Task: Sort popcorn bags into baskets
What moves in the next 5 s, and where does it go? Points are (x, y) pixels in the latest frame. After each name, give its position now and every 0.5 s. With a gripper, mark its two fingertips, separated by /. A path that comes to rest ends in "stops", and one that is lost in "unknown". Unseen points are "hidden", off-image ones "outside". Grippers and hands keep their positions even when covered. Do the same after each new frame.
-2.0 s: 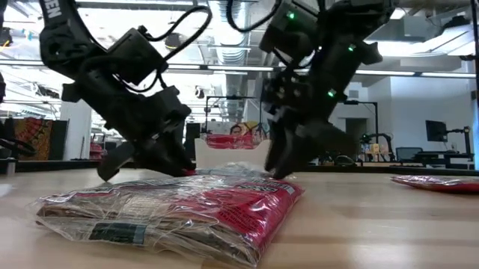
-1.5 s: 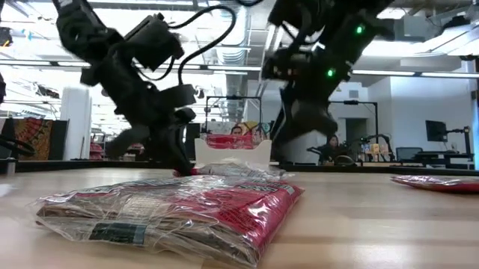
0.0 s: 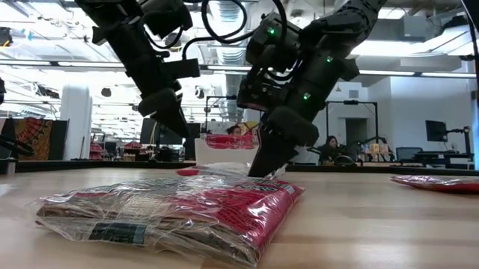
red popcorn bag: (230, 173) (254, 148) (254, 124) (248, 128) (245, 128) (243, 126) (242, 125) (246, 122) (248, 104) (248, 76) (247, 50)
robot's left gripper: (190, 132)/(189, 136) (177, 138)/(175, 144) (214, 119)/(211, 124) (224, 110)/(213, 114) (237, 90)/(231, 91) (237, 89)/(234, 88) (240, 87)/(237, 84) (253, 107)/(252, 106) (248, 109)/(248, 109) (266, 70)/(267, 70) (233, 34)/(233, 34)
robot's right gripper: (270, 203)/(269, 200) (269, 122)/(269, 122) (279, 75)/(279, 75) (276, 84)/(276, 84) (271, 80)/(271, 81) (264, 74)/(264, 74) (261, 74)/(261, 75) (260, 73)/(260, 74) (272, 60)/(274, 65) (304, 79)/(306, 91) (288, 60)/(289, 72)

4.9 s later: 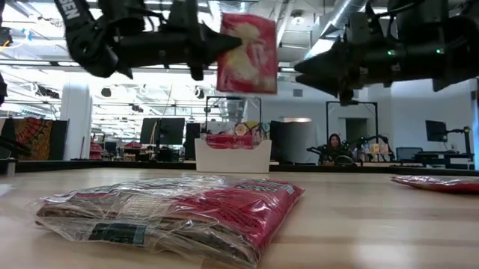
red popcorn bag: (248, 54) (242, 34) (246, 42) (266, 117) (266, 114) (265, 111) (260, 112) (247, 120) (234, 129) (234, 132) (234, 143)
robot's left gripper: (242, 41)/(242, 41) (234, 22)/(234, 22) (241, 41)/(241, 40) (239, 92)/(241, 87) (256, 94)/(255, 91) (253, 96)/(253, 96) (245, 85)/(245, 85) (229, 112)/(229, 112) (225, 115)/(225, 115) (224, 120)/(224, 120) (226, 136)/(226, 136)
robot's right gripper: (294, 68)/(296, 80) (262, 50)/(266, 68) (255, 64)/(255, 65) (292, 124)/(292, 125) (298, 116)/(298, 117) (304, 105)/(304, 107) (310, 98)/(313, 98) (308, 99)/(312, 99) (304, 99)/(308, 98) (271, 83)/(275, 85) (249, 113)/(252, 115)

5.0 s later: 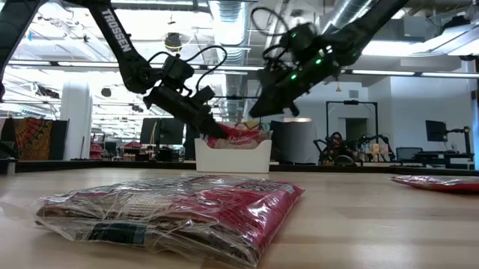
red popcorn bag: (234, 143) (234, 146) (234, 146) (235, 146) (239, 146) (241, 150) stops
white basket: (233, 156) (233, 156) (233, 156) (235, 156) (241, 156) stops
robot's left gripper: (226, 136)/(226, 136) (224, 138)/(224, 138) (224, 138)/(224, 138) (224, 138)/(224, 138) (226, 138)/(226, 138) (225, 141)/(228, 141) (218, 114)/(223, 114) (213, 121)/(217, 121) (212, 125)/(215, 126) stops
robot's right gripper: (249, 113)/(252, 115) (232, 132)/(233, 133) (234, 145)/(235, 145) (244, 155)/(244, 155) (246, 157)/(246, 157) (249, 158)/(249, 158) stops

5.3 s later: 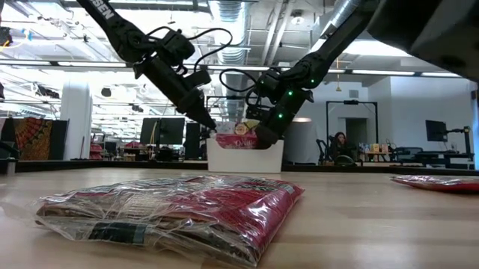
robot's left gripper: (213, 126)/(215, 127) (214, 125)/(216, 126) (213, 125)/(216, 127) (212, 126)/(215, 128) (211, 127)/(214, 129) (211, 128)/(214, 129) (211, 128)/(214, 129) (210, 124)/(213, 125) (172, 126)/(172, 119) (27, 132)/(3, 110) outside
robot's right gripper: (254, 159)/(254, 159) (257, 158)/(257, 158) (256, 156)/(256, 156) (255, 157)/(256, 157) (254, 157)/(254, 156) (252, 157)/(252, 156) (251, 155)/(252, 154) (251, 120)/(252, 119) (253, 86)/(255, 88) (245, 78)/(246, 80) (236, 58)/(237, 61)

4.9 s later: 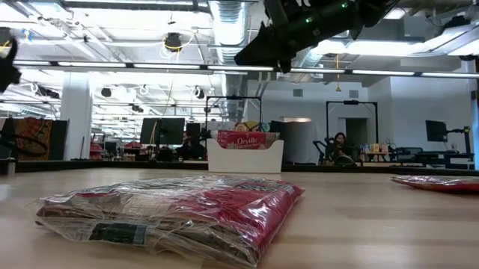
red popcorn bag: hidden (3, 173) (57, 148) (167, 130) (196, 140) (192, 174) (192, 174) (192, 174) (192, 156) (193, 137) (193, 118)
robot's left gripper: outside outside (94, 112)/(94, 112) (180, 84)/(180, 84) (198, 85)/(198, 85) (222, 125)/(218, 126) (169, 150)/(141, 153) (174, 156)/(146, 162) (167, 197)/(147, 205) (178, 145)/(178, 145) (182, 74)/(182, 74)
robot's right gripper: (236, 59)/(238, 63) (236, 58)/(238, 61) (255, 90)/(256, 92) (255, 91)/(256, 93) (274, 55)/(270, 58) (273, 131)/(264, 124) (262, 130)/(257, 124) (258, 133)/(257, 132) (259, 134)/(258, 133) (269, 143)/(269, 143) (239, 94)/(241, 97)

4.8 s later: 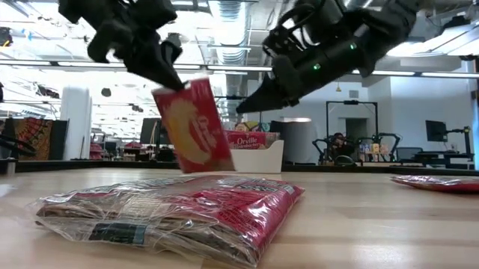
red popcorn bag: (193, 126) (192, 105) (191, 84) (187, 88) (144, 160) (134, 173) (144, 173) (152, 171) (165, 121) (186, 88) (195, 59)
robot's left gripper: (184, 90)/(184, 90) (186, 62)/(186, 62) (189, 35)/(189, 35) (193, 18)/(193, 18) (188, 36)/(188, 36) (142, 142)/(123, 139) (134, 186)/(113, 196) (131, 181)/(131, 181) (161, 89)/(161, 89) (179, 53)/(179, 53) (191, 12)/(191, 12)
robot's right gripper: (239, 111)/(239, 111) (243, 84)/(246, 92) (259, 82)/(262, 93) (226, 48)/(229, 58) (222, 64)/(226, 72) (227, 84)/(231, 88) (228, 86)/(231, 90) (228, 88)/(232, 93) (246, 77)/(248, 89) (236, 90)/(239, 109) (211, 90)/(215, 107)

